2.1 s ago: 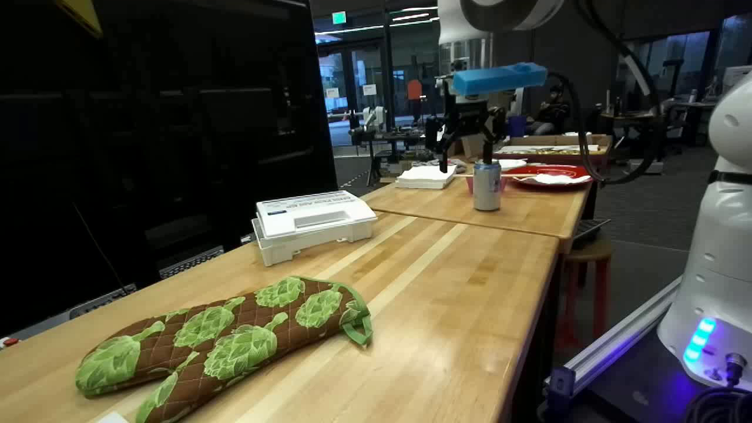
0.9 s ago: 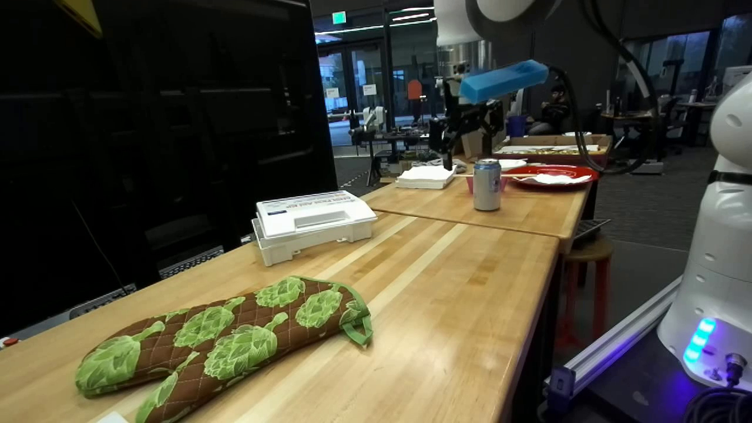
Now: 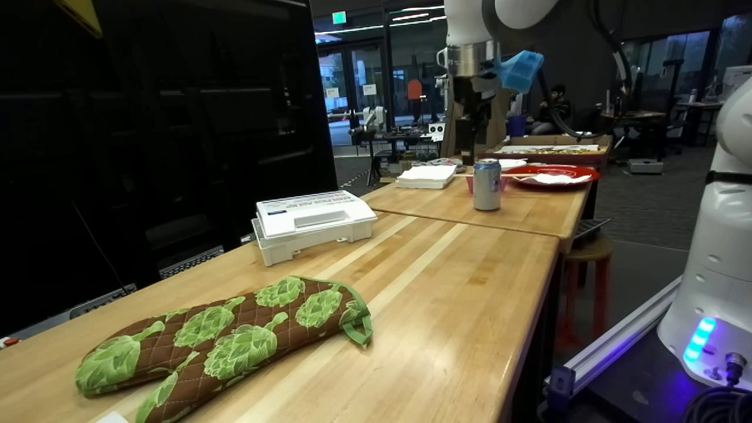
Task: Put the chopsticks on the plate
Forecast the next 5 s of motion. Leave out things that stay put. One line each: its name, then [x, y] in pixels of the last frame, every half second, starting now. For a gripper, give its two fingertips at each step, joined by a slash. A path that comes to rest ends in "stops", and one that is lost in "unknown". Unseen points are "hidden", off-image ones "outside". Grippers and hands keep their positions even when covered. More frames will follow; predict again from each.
gripper: [480, 147]/[468, 166] [494, 137]/[483, 152] [512, 125]/[499, 138] [523, 121]/[508, 131] [523, 121]/[508, 131] [519, 119]/[510, 130] [527, 107]/[517, 115] [536, 98]/[521, 103] [534, 112]/[518, 117] [535, 136]/[518, 140] [537, 141]/[519, 145]

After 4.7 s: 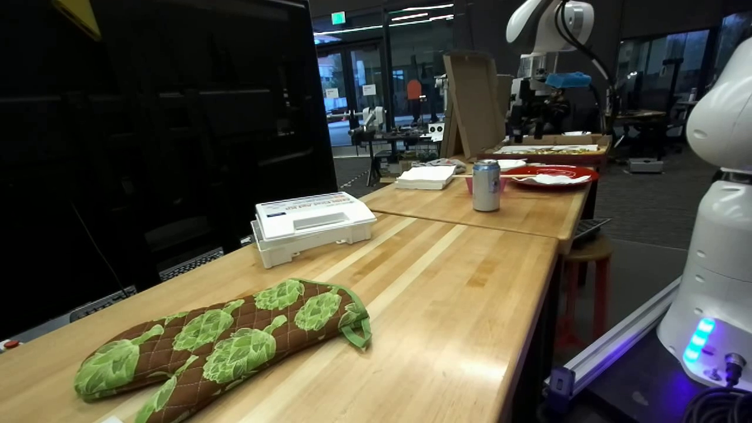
gripper: [537, 140]/[519, 144] [537, 141]/[519, 145] [516, 143]/[497, 147] [522, 149]/[497, 151] [531, 157]/[506, 157] [524, 157]/[502, 160] [515, 153]/[501, 160] [499, 154]/[493, 164] [493, 159]/[491, 169] [489, 169]/[488, 177] [493, 169]/[493, 176]

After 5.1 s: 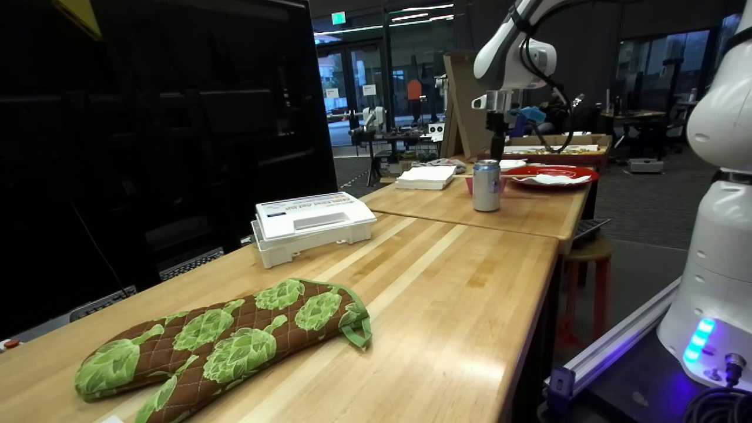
wooden chopsticks: [495, 176] [495, 176] [495, 176] [495, 176] [495, 176] [495, 176] [495, 175] [495, 174] [495, 165] [497, 155] [503, 147]
gripper: [495, 169]/[494, 176] [495, 172]/[495, 178] [494, 173]/[494, 179] [493, 174]/[493, 179] [493, 175]/[492, 180] [492, 179]/[492, 183] [492, 182]/[492, 183] [493, 182]/[493, 182] [495, 173]/[495, 173] [498, 162]/[497, 163] [504, 154]/[503, 154]

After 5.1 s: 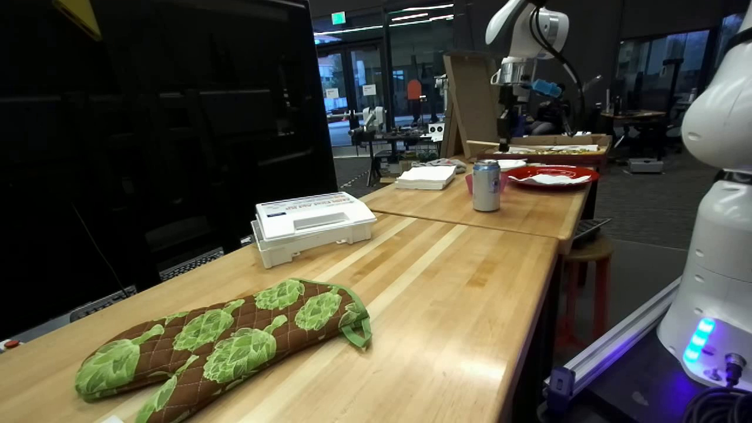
wooden chopsticks: [504, 146] [508, 140] [512, 142] [515, 147] [518, 153] [522, 159] [527, 166] [530, 172] stops
gripper: [504, 152]/[503, 153] [504, 146]/[502, 146] [505, 149]/[502, 148] [509, 156]/[506, 155] [514, 159]/[511, 158] [522, 165]/[518, 164] [526, 174]/[522, 173] [529, 175]/[519, 173] [534, 167]/[512, 161] [531, 150]/[508, 147] [526, 144]/[507, 148]

